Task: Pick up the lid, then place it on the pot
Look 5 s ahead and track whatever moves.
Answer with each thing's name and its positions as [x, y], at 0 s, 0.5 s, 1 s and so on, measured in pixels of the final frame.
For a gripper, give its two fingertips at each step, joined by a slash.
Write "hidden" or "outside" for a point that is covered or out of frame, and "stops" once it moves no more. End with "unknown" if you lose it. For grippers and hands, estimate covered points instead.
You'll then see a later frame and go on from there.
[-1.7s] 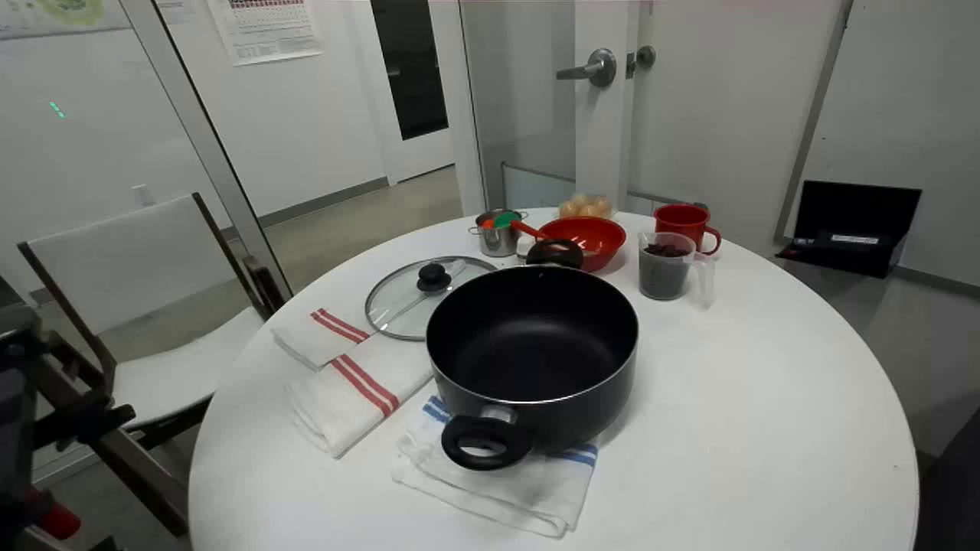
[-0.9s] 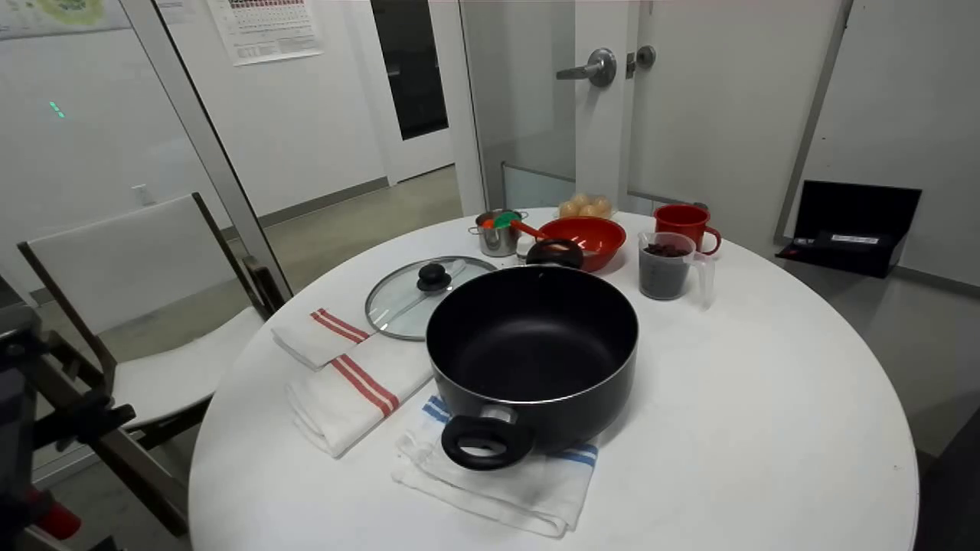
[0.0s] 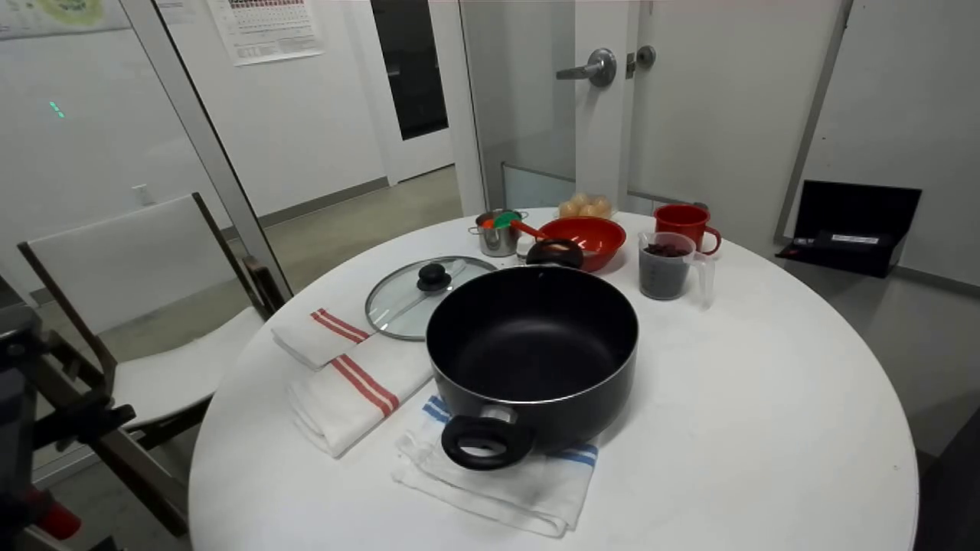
gripper: outside [278, 21]/[200, 23] [356, 110]/[285, 104] [408, 173]/[345, 170] [443, 216]/[386, 218] [458, 238]/[406, 242] [460, 262]/[410, 266] [458, 270]/[408, 274] [453, 275]/[413, 278] [447, 275]/[421, 278] [443, 263]/[417, 265]

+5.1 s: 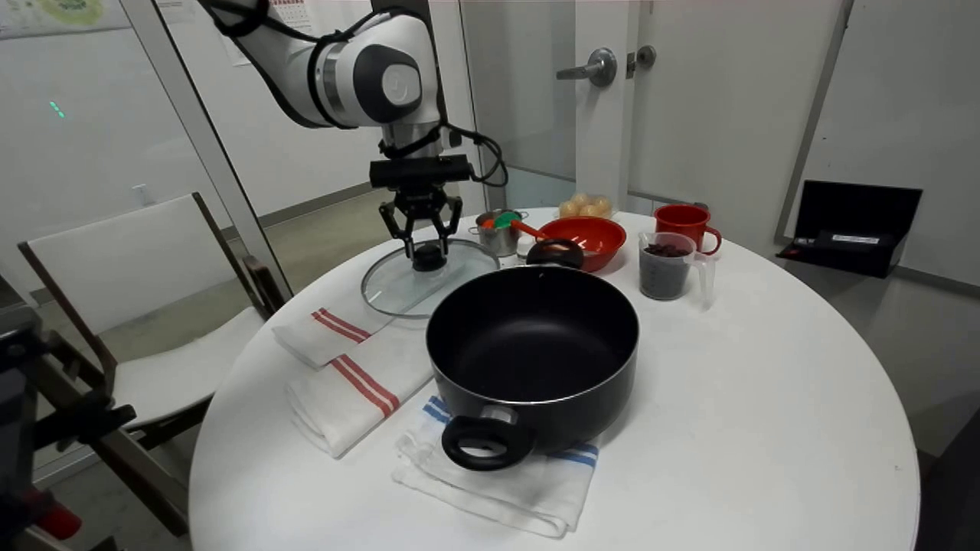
glass lid with black knob: [430, 277] [425, 249] [440, 236] [455, 223] [479, 228] [495, 244] [508, 268] [519, 287] [522, 305] [529, 315] [538, 320]
gripper: [442, 258]/[416, 261] [438, 226]/[411, 229] [439, 210]/[410, 212] [470, 200]/[439, 201] [498, 202]/[465, 201] [511, 217]/[476, 213] [523, 243]/[487, 236] [536, 258]/[499, 249] [537, 277]/[501, 266] [547, 294]/[510, 282] [556, 297]/[520, 285]

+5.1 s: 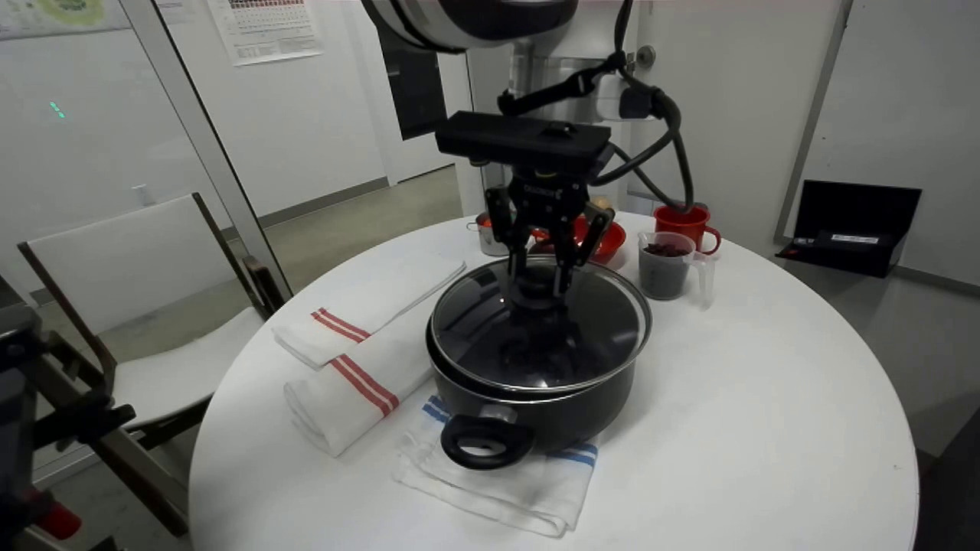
gripper: [557, 297]/[521, 285] [555, 295]/[519, 284] [555, 295]/[519, 284] [552, 294]/[517, 283] [536, 293]/[502, 282] [536, 293]/[502, 282] [541, 299]/[507, 286] [545, 304]/[510, 291] [545, 304]/[510, 291] [561, 302]/[497, 279] [562, 301]/[496, 277]

